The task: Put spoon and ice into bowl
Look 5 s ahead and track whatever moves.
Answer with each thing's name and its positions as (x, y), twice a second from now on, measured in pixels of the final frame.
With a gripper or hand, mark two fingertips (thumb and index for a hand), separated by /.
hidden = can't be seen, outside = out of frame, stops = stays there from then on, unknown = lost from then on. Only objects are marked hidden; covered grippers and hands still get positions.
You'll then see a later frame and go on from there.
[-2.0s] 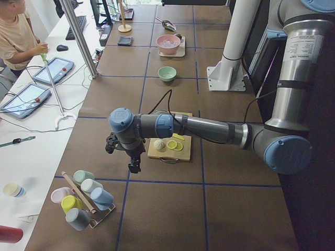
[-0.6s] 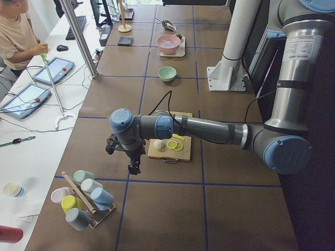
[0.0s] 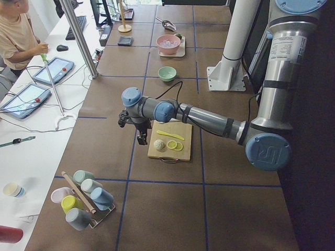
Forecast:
white spoon: (171, 120) (171, 120) (171, 120) (171, 120) (171, 120) (170, 113) (168, 99) (167, 86) (168, 80) (169, 78) (171, 75)
robot's left gripper: (145, 146)/(150, 131) (161, 122)/(161, 110) (167, 122)/(166, 112) (168, 124)/(167, 115) (168, 124)/(168, 117) (168, 120)/(168, 119) (166, 111)/(166, 109) (163, 87)/(163, 86) (169, 74)/(169, 72) (170, 72)/(170, 70) (170, 73)/(171, 67)

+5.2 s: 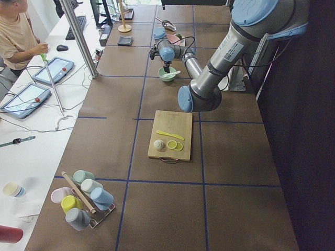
clear ice cube: hidden (171, 44) (171, 44) (171, 44) (171, 44) (171, 44) (171, 44) (170, 44) (167, 43) (165, 44) (168, 56)
person's hand: (46, 45)/(48, 50) (46, 45)/(48, 50) (46, 45)/(48, 50) (46, 45)/(48, 50) (46, 45)/(48, 50) (46, 45)/(48, 50) (46, 45)/(48, 50) (46, 45)/(48, 50) (39, 30)/(41, 30) (30, 10)/(32, 5) (26, 11)/(28, 7)
robot's left gripper: (169, 73)/(171, 64) (159, 71)/(160, 61) (150, 80)/(151, 69) (149, 82)/(150, 71) (150, 84)/(150, 73) (150, 85)/(150, 74) (150, 85)/(150, 74) (150, 84)/(150, 73) (150, 84)/(150, 73) stops
robot's right gripper: (165, 10)/(165, 8) (161, 14)/(162, 12) (163, 30)/(164, 24) (167, 39)/(166, 33) (170, 44)/(169, 38) (171, 45)/(170, 39) (171, 45)/(170, 40) (170, 45)/(169, 41) (169, 43)/(168, 42) (164, 45)/(164, 43) (167, 59)/(167, 57)

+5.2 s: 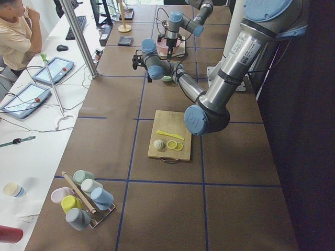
robot's left gripper: (151, 82)/(152, 71) (151, 84)/(152, 73) (151, 84)/(152, 73) (151, 96)/(152, 84) (142, 125)/(145, 111) (129, 148)/(135, 133) (118, 164)/(127, 148) (116, 172)/(125, 155) (127, 171)/(135, 154) (142, 174)/(147, 156) (147, 177)/(151, 158)
robot's right gripper: (168, 63)/(168, 62) (167, 67)/(168, 66) (165, 67)/(167, 65) (158, 55)/(161, 52) (156, 24)/(158, 22) (163, 8)/(162, 5) (164, 4)/(162, 1) stops

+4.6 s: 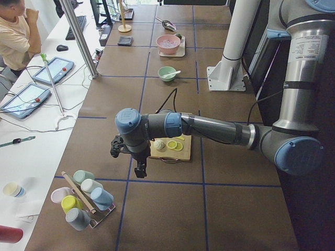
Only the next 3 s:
robot's right gripper: (162, 6)/(160, 2) (164, 5)/(162, 1) (169, 4)/(167, 1) stops

